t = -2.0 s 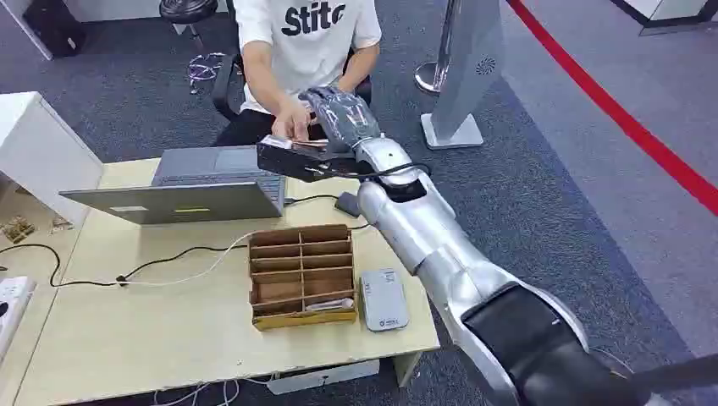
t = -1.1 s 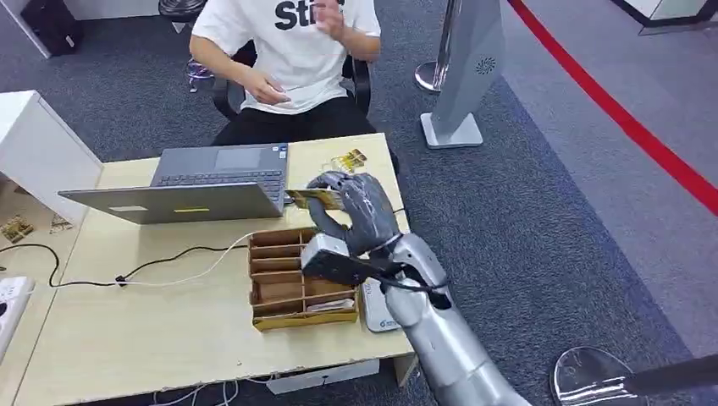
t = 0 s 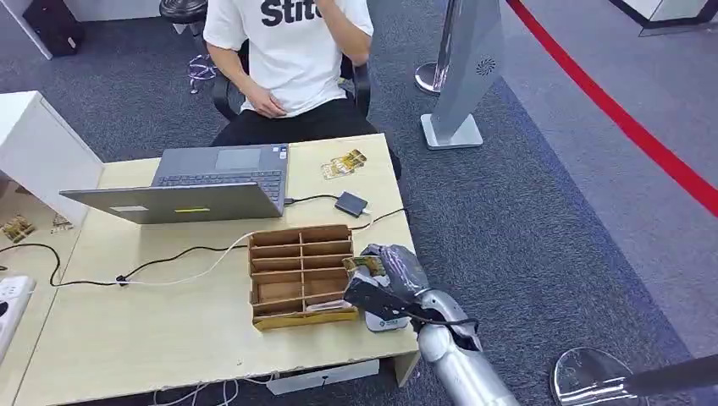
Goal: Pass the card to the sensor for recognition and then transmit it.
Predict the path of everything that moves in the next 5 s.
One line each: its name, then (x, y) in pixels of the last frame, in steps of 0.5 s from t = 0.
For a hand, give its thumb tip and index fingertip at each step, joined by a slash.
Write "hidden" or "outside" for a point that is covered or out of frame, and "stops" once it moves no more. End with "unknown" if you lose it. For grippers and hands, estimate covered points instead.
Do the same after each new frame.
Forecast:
yellow printed card: (365, 266) (398, 255) (426, 262) (421, 276) (425, 238) (258, 177) (214, 156) (252, 140) (335, 127) (365, 123) (361, 124)
robot hand: (363, 273)/(366, 251) (397, 262)/(400, 241) (423, 268)/(429, 246) (420, 283)/(422, 260) (421, 244)/(430, 227) (261, 186)/(263, 156) (217, 165)/(207, 138) (239, 163)/(236, 133) (221, 212)/(201, 132) (251, 300)/(232, 204) (306, 318)/(292, 242)
human hand on the left: (280, 103)/(286, 113) (279, 103)/(284, 113) (278, 104)/(283, 114) (278, 104)/(283, 114) (283, 92)/(290, 101) (269, 126)/(226, 143) (232, 132)/(199, 147) (254, 136)/(257, 157) (330, 131)/(334, 151) (343, 183)/(338, 201) (329, 212)/(323, 230)
human hand on the right: (315, 3)/(317, 0) (321, 2)/(324, 0) (320, 2)/(323, 0) (319, 2)/(322, 0) (307, 4)/(309, 0) (290, 77)/(287, 88) (289, 99)/(286, 112) (299, 105)/(298, 117) (350, 112)/(344, 122) (368, 118)/(359, 129) (365, 119)/(356, 131)

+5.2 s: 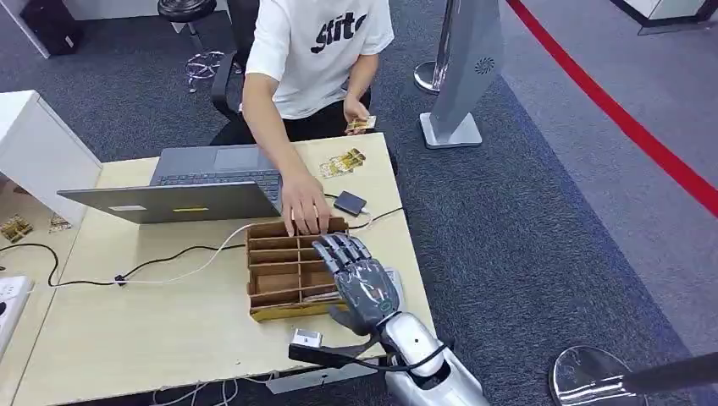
yellow printed card: (360, 124) (359, 125) (359, 126) (360, 125) (353, 118) (345, 115) hidden hidden hidden hidden (355, 123)
yellow printed card: (325, 296) (326, 297) (326, 298) (326, 298) (324, 293) (320, 280) (295, 225) (273, 162) hidden (359, 112) (343, 244)
light gray card reader: (381, 299) (382, 304) (382, 309) (383, 313) stops
robot hand: (330, 310)/(315, 243) (330, 310)/(316, 251) (331, 310)/(316, 259) (331, 309)/(320, 269) (332, 300)/(327, 276) (333, 286)/(327, 264) (306, 225)/(300, 203) (286, 183)/(277, 148) (296, 179)/(297, 115) (472, 195)/(493, 163) outside
human hand on the left: (328, 213)/(324, 232) (356, 217)/(357, 238) (384, 221)/(389, 243) (394, 190)/(402, 212) (342, 109)/(344, 124) (315, 113)/(305, 128) (298, 145)/(265, 189) (282, 144)/(256, 184) (311, 121)/(306, 142) (352, 113)/(345, 128) (340, 238)/(342, 251)
human hand on the right: (365, 119)/(356, 131) (364, 119)/(355, 131) (364, 120)/(354, 131) (364, 119)/(355, 130) (358, 112)/(347, 127) (352, 108)/(337, 124) (340, 107)/(333, 123) (333, 107)/(329, 124) (346, 108)/(336, 118) (356, 108)/(350, 118) (359, 116)/(346, 126)

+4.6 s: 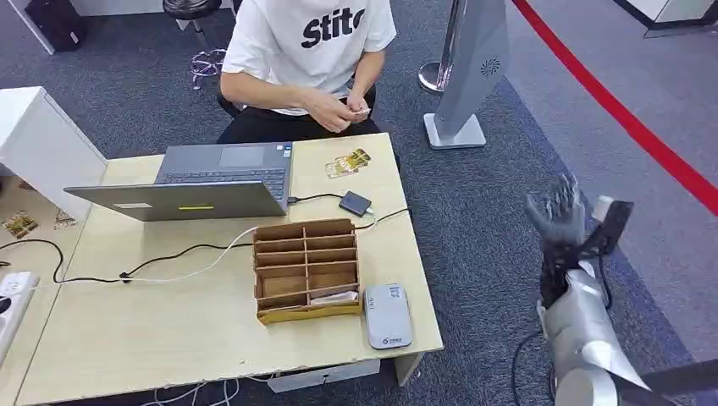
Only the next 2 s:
yellow printed card: (359, 112) (339, 277) (327, 298) stops
human hand on the left: (358, 113)/(348, 127) (335, 269)/(341, 283) (326, 287)/(333, 301) (321, 291)/(326, 306) (321, 292)/(325, 307)

